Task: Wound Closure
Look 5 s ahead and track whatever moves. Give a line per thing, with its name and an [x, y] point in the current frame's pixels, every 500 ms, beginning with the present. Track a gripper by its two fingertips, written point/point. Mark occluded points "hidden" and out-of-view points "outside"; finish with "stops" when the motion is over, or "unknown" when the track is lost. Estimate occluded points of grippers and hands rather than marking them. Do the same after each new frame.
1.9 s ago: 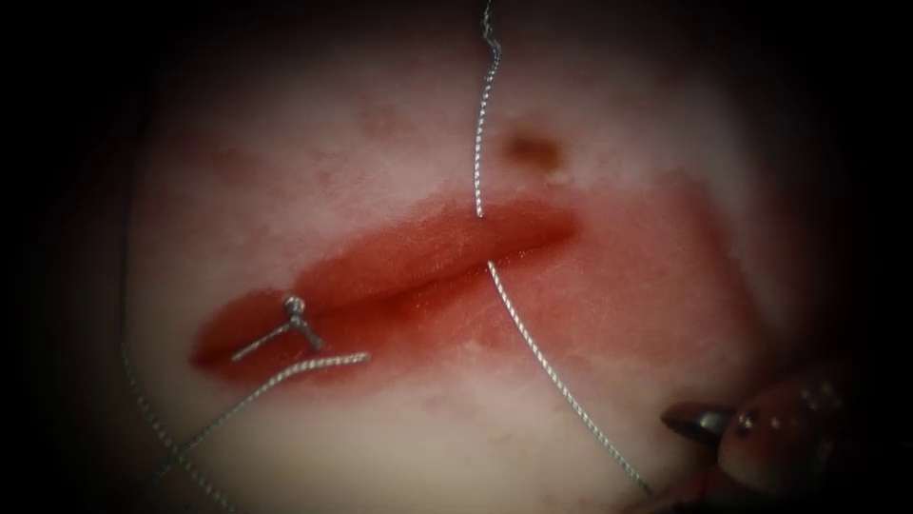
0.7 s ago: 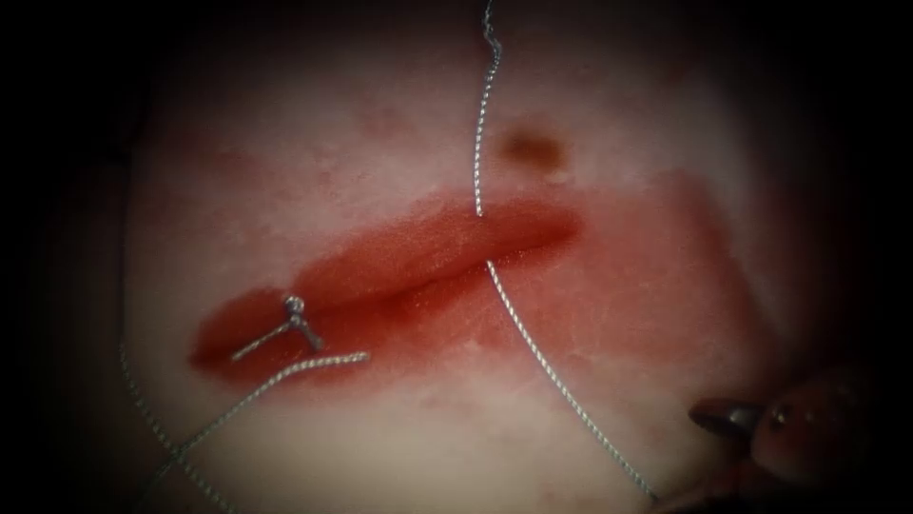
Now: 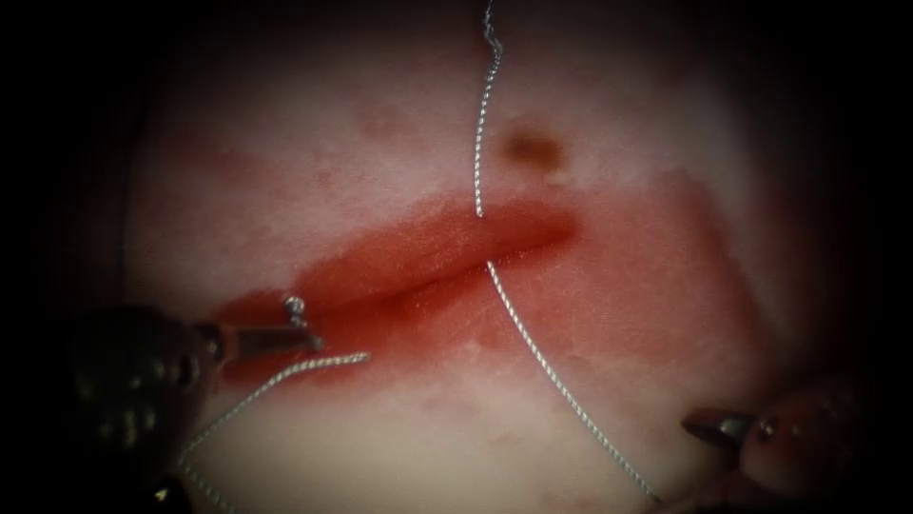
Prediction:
long braided suture thread: [514, 314] [514, 314] [514, 314] [514, 314] [497, 311] [481, 308] [471, 306] [472, 318] [474, 337] stops
left gripper: [312, 333]/[314, 344] [238, 371]/[238, 383] [241, 373]/[238, 388] [244, 376]/[237, 394] outside outside outside outside outside [372, 189]/[333, 370] [472, 246]/[459, 460]
right gripper: [683, 421]/[648, 512] [678, 425]/[643, 512] [675, 428]/[641, 512] [673, 431]/[638, 512] [657, 414]/[617, 508] [642, 397]/[597, 502] [622, 357]/[569, 467] [610, 313]/[546, 421] [621, 307]/[553, 410] [700, 293]/[629, 396] [734, 297]/[662, 402]

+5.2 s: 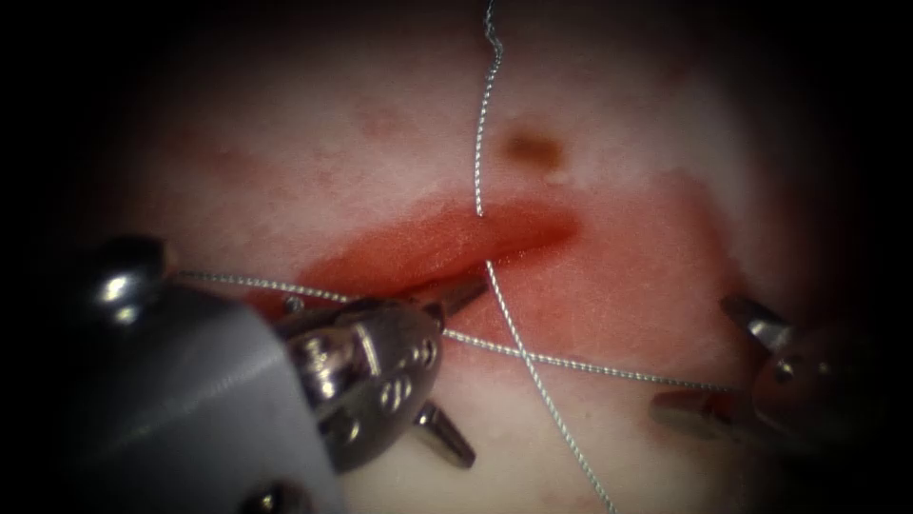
long braided suture thread: [474, 337] [474, 340] [476, 342] [476, 343] [487, 338] [499, 334] [488, 341] [484, 343] [482, 344] [482, 320] [485, 279]
left gripper: [484, 283]/[471, 463] [490, 315]/[487, 401] [503, 328]/[504, 444] [494, 346]/[496, 402] [520, 373]/[524, 392] [560, 390]/[566, 432] [544, 346]/[557, 478] [412, 306]/[416, 420] [251, 268]/[243, 337] [342, 253]/[337, 345] [600, 254]/[609, 412]
right gripper: [723, 303]/[653, 407] [711, 309]/[640, 414] [706, 312]/[635, 418] [693, 319]/[621, 425] [643, 334]/[574, 444] [585, 351]/[522, 468] [579, 362]/[518, 481] [578, 365]/[518, 486] stops

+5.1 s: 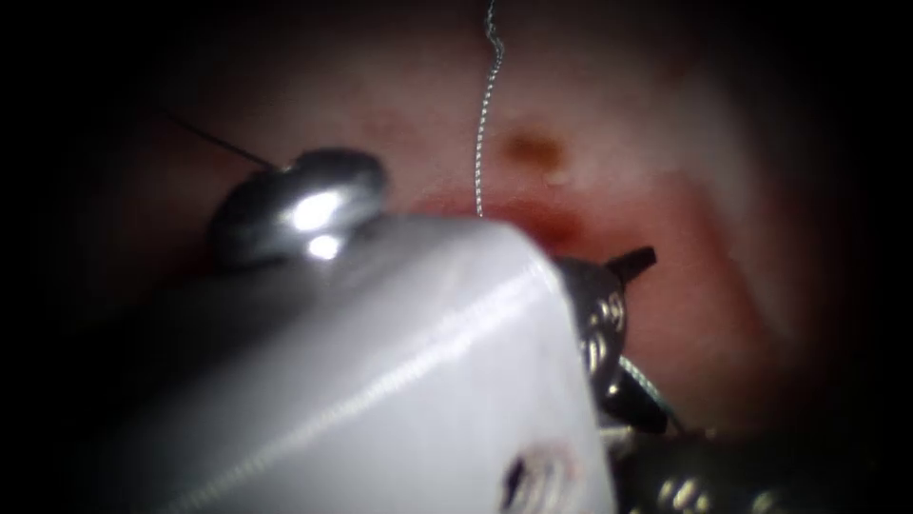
curved suture needle: hidden hidden hidden hidden hidden hidden [208, 61] [213, 61] [240, 49] [275, 20] [320, 122]
long braided suture thread: [485, 271] [487, 274] [482, 276] [485, 256] [525, 237] [489, 292] [459, 336] [463, 335] [483, 319] [508, 303] [510, 306]
left gripper: [652, 254]/[663, 425] [509, 143]/[521, 437] outside [190, 138]/[185, 157] [315, 170]/[312, 196] [235, 180]/[217, 196] [173, 173]/[143, 172] [196, 99]/[171, 77] [262, 48]/[256, 69] [332, 47]/[338, 61] [357, 174]/[360, 202]
right gripper: [576, 368]/[518, 493] [573, 372]/[513, 497] [569, 374]/[509, 500] [568, 376]/[508, 501] [551, 381]/[489, 510] [552, 383]/[491, 511] [552, 385]/[491, 512] [543, 389]/[482, 512] [524, 401]/[465, 512] [486, 430]/[429, 512] [563, 276]/[491, 416]

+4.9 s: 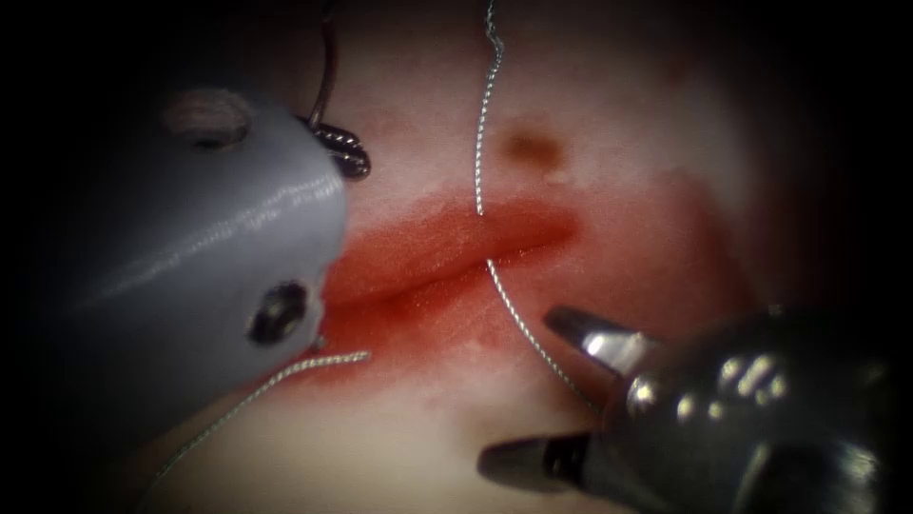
curved suture needle: [325, 86] [315, 231] [368, 224] [385, 223] [407, 226] [416, 226] [404, 228] [448, 233] [579, 246] [572, 241] [565, 237]
long braided suture thread: [508, 303] [516, 316] [516, 316] [516, 316] [516, 316] [516, 316] [516, 316] [516, 316] [522, 323] stops
left gripper: [359, 144]/[365, 170] [361, 264]/[357, 296] [416, 263]/[413, 292] [431, 260]/[428, 287] [454, 258]/[451, 287] [463, 258]/[459, 287] [458, 258]/[455, 288] [364, 190]/[388, 356] [270, 99]/[287, 330] [303, 105]/[306, 333] [337, 111]/[325, 336]
right gripper: [549, 317]/[479, 463] [586, 153]/[507, 272] [504, 150]/[421, 254] [451, 147]/[376, 227] [434, 127]/[358, 200] [418, 126]/[360, 179] [402, 136]/[369, 160] [455, 126]/[425, 148] [602, 97]/[582, 121] [592, 92]/[576, 121] [582, 87]/[569, 120]

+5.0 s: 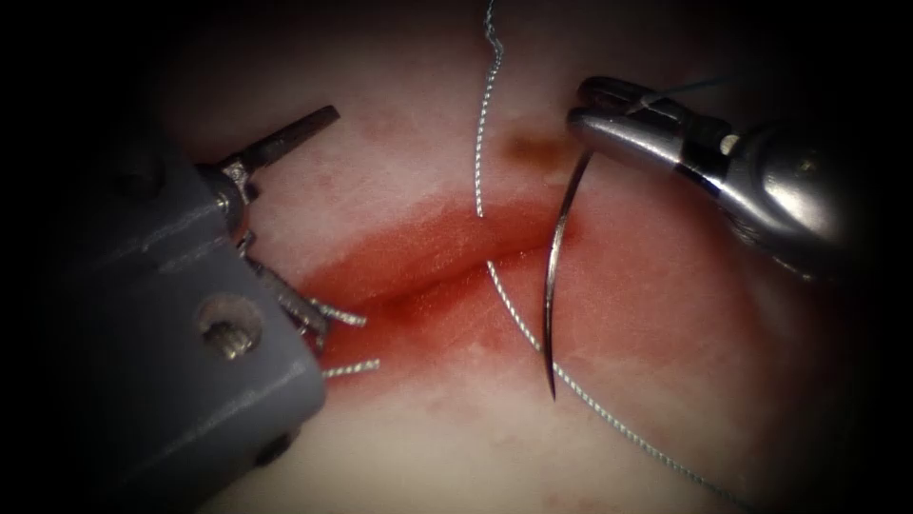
curved suture needle: [565, 237] [568, 254] [573, 234] [581, 227] [575, 234] [571, 239] [566, 242] [561, 243] [573, 219] [578, 209] [579, 201]
left gripper: [337, 111]/[325, 336] [330, 109]/[314, 341] [349, 130]/[320, 366] [413, 217]/[356, 394] [439, 243]/[407, 337] [453, 276]/[454, 295] [453, 290]/[456, 306] [463, 278]/[466, 292] [459, 258]/[461, 269] [454, 273]/[456, 285] [465, 300]/[464, 314]
right gripper: [582, 87]/[569, 120] [572, 100]/[562, 136] [582, 79]/[572, 117] [601, 71]/[591, 110] [600, 75]/[588, 114] [597, 78]/[584, 118] [593, 76]/[580, 116] [588, 74]/[575, 113] [597, 53]/[581, 92] [600, 40]/[584, 80] [598, 31]/[583, 71]

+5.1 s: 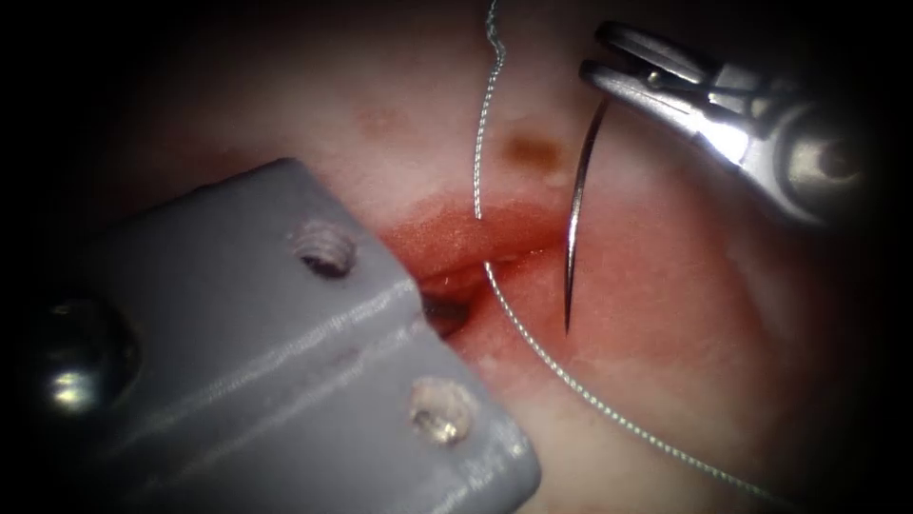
curved suture needle: [579, 200] [553, 174] [511, 196] [469, 218] [454, 228] [481, 220] [472, 222] [460, 231] [459, 244] stops
long braided suture thread: [525, 328] [545, 320] [549, 309] [554, 299] [559, 290] [566, 284] [564, 277] [560, 279] [561, 290] stops
left gripper: [468, 306]/[466, 320] [474, 293]/[471, 311] [479, 315]/[475, 334] [483, 338]/[478, 357] [485, 349]/[479, 369] [480, 345]/[476, 364] [480, 343]/[476, 362] [481, 344]/[476, 362] [483, 345]/[478, 364] [484, 348]/[478, 367] [485, 351]/[479, 371]
right gripper: [598, 30]/[582, 70] [561, 9]/[545, 50] [495, 37]/[484, 79] [429, 66]/[422, 108] [400, 83]/[397, 125] [426, 84]/[425, 124] [416, 91]/[417, 132] [401, 107]/[402, 146] [399, 132]/[403, 170] [397, 138]/[402, 177] [393, 139]/[400, 178]

